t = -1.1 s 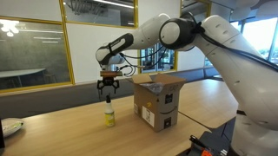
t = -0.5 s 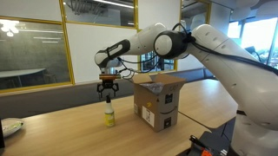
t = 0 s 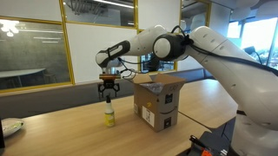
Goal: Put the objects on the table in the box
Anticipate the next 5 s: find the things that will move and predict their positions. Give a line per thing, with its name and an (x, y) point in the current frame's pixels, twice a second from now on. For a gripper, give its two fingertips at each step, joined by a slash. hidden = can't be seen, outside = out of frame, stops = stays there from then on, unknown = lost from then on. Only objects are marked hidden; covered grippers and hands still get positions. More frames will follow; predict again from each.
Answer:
spray bottle with yellow label: (109, 113) (109, 113) (109, 113) (110, 106) (111, 99) (112, 92) (122, 82) (134, 72) (145, 64) (156, 66) (163, 73)
clear plastic wrap: (152, 88) (152, 88) (152, 88) (152, 88) (152, 88) (152, 88) (155, 88) (158, 88) (160, 88) stops
gripper: (116, 97)/(104, 97) (115, 97)/(104, 97) (112, 98)/(107, 99) (111, 99)/(108, 99) (112, 93)/(108, 93) (113, 79)/(110, 79) (122, 61)/(118, 61) (135, 52)/(132, 51) (150, 46)/(146, 46) (161, 47)/(157, 46) (168, 57)/(164, 56)

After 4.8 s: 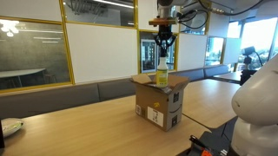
spray bottle with yellow label: (162, 70) (163, 77) (163, 83) (163, 88) hidden hidden hidden hidden hidden hidden hidden
gripper: (166, 52)/(162, 52) (168, 62)/(164, 61) (166, 67)/(163, 66) (167, 75)/(163, 74) (166, 82)/(156, 82) (163, 87)/(153, 86) (163, 82)/(152, 82) (169, 78)/(156, 77) (185, 74)/(171, 74) (201, 77)/(188, 78) (203, 82)/(192, 83)

